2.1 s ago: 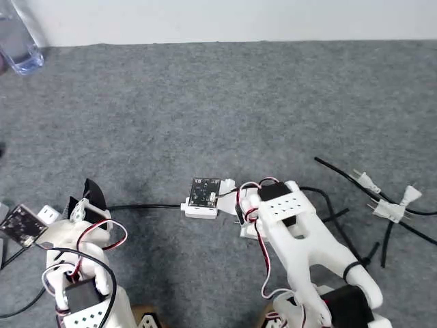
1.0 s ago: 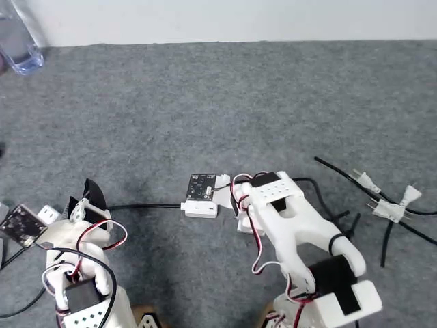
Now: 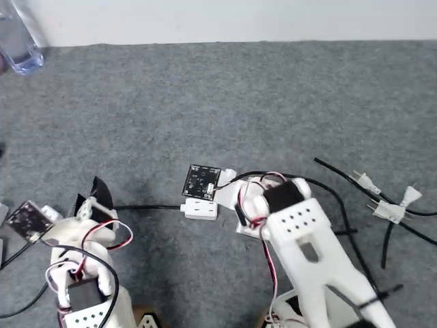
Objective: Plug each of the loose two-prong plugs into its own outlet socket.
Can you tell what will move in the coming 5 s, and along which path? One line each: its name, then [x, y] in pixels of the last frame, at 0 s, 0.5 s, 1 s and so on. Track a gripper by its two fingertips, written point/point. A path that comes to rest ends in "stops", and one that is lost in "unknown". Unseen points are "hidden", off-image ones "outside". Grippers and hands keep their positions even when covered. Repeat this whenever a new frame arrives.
white two-prong plug with black cord: [252, 215] [250, 206] [247, 201] [247, 200] hidden hidden hidden hidden hidden hidden hidden
left gripper: [79, 194]/[96, 176] [129, 186]/[154, 177] [182, 184]/[233, 193] [184, 180]/[236, 193] [172, 176]/[227, 185] [169, 175]/[222, 185] [159, 172]/[213, 177] stops
right gripper: [250, 221]/[253, 209] [247, 212]/[252, 201] [244, 206]/[250, 195] [244, 205]/[249, 194] [240, 202]/[246, 191] [232, 202]/[238, 191] [226, 199]/[232, 189] [215, 201]/[221, 191] [209, 208]/[214, 197] [209, 211]/[215, 200] [211, 212]/[217, 200]

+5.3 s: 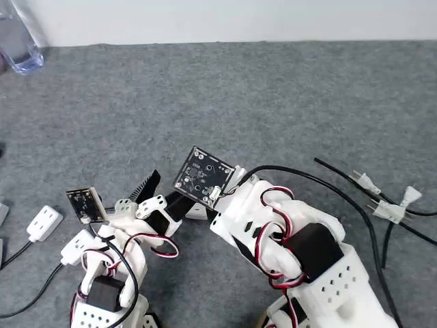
white two-prong plug with black cord: hidden hidden hidden hidden [221, 180] [216, 188] [214, 191] [210, 195] [203, 202] [203, 203] [198, 207]
left gripper: [156, 170]/[210, 176] [158, 171]/[212, 176] [145, 177]/[198, 177] [111, 192]/[164, 178] [78, 207]/[129, 179] [71, 210]/[122, 179] stops
right gripper: [212, 213]/[218, 201] [216, 213]/[221, 200] [218, 209]/[223, 196] [220, 199]/[221, 186] [221, 189]/[220, 176] [217, 194]/[214, 182] [215, 197]/[212, 185] [212, 202]/[209, 189] [205, 208]/[202, 196] [204, 209]/[201, 197] [200, 213]/[196, 201]

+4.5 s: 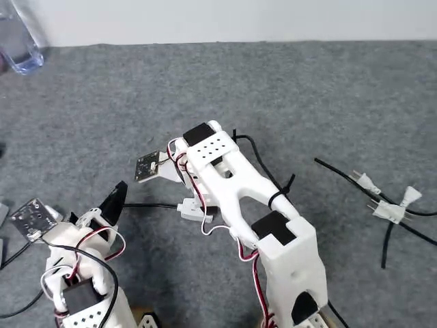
white outlet socket with black cord: [197, 210] [196, 211] [195, 212] [194, 214] [194, 210] [194, 203] [213, 172] [232, 140] [251, 109] [244, 111] [243, 110]
white two-prong plug with black cord: [203, 203] [198, 207] [197, 210] [197, 213] [196, 209] [196, 202] [216, 172] [236, 141] [255, 111] [249, 114] [247, 112]
right gripper: [204, 209]/[201, 197] [200, 213]/[196, 201] [199, 217]/[195, 204] [198, 219]/[195, 206] [198, 215]/[194, 203] [197, 208]/[194, 195] [215, 177]/[216, 166] [232, 145]/[239, 138] [250, 114]/[261, 109] [243, 116]/[254, 111] [242, 115]/[253, 110]

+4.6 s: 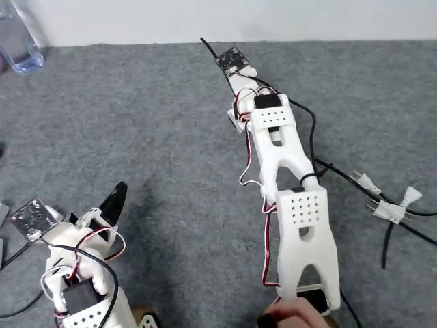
white outlet socket with black cord: [242, 111] [243, 109] [243, 107] [243, 105] stops
white two-prong plug with black cord: [247, 114] [247, 112] [248, 110] [248, 108] [248, 107] [248, 105] hidden hidden [248, 105] stops
right gripper: [242, 117]/[253, 111] [241, 115]/[253, 109] [241, 113]/[254, 107] [241, 111]/[254, 105] [240, 109]/[259, 100] [238, 108]/[264, 96] [243, 85]/[277, 72] [256, 54]/[300, 41] [280, 33]/[335, 25] [347, 57]/[420, 67] [419, 155]/[436, 174]

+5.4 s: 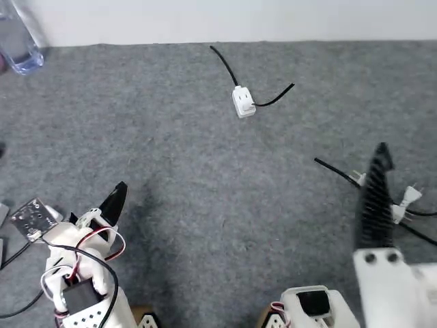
left gripper: [72, 213]/[123, 181] [72, 213]/[123, 181] [72, 213]/[123, 181] [72, 213]/[123, 181] [72, 213]/[123, 181] [72, 213]/[123, 181] [63, 212]/[114, 182] [40, 210]/[93, 183] [17, 208]/[72, 184] [21, 169]/[58, 187] [25, 194]/[59, 219]
right gripper: [383, 143]/[436, 150] [313, 178]/[365, 157] [291, 214]/[335, 196] [283, 217]/[322, 200] [276, 219]/[309, 204] [273, 224]/[305, 208] stops

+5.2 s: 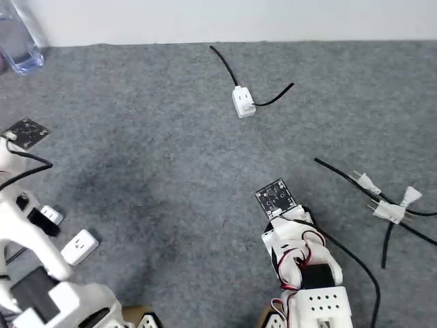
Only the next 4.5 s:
white outlet socket with black cord: [44, 223] [44, 223] [44, 223] [44, 223] [44, 219] [75, 195] [114, 166] [154, 183] [194, 200] [221, 211]
left gripper: [27, 204]/[59, 232] [28, 206]/[57, 232] [33, 210]/[61, 240] [34, 212]/[56, 235] [34, 209]/[53, 231] [68, 185]/[82, 209] [109, 156]/[118, 182] [152, 173]/[158, 199] [195, 189]/[197, 216] [222, 199]/[223, 226]
right gripper: [272, 223]/[305, 206] [272, 223]/[305, 206] [272, 223]/[305, 206] [272, 223]/[305, 206] [272, 223]/[305, 206] [272, 223]/[305, 206] [272, 223]/[305, 206] [291, 214]/[324, 206] [310, 205]/[344, 205] [321, 200]/[356, 205]

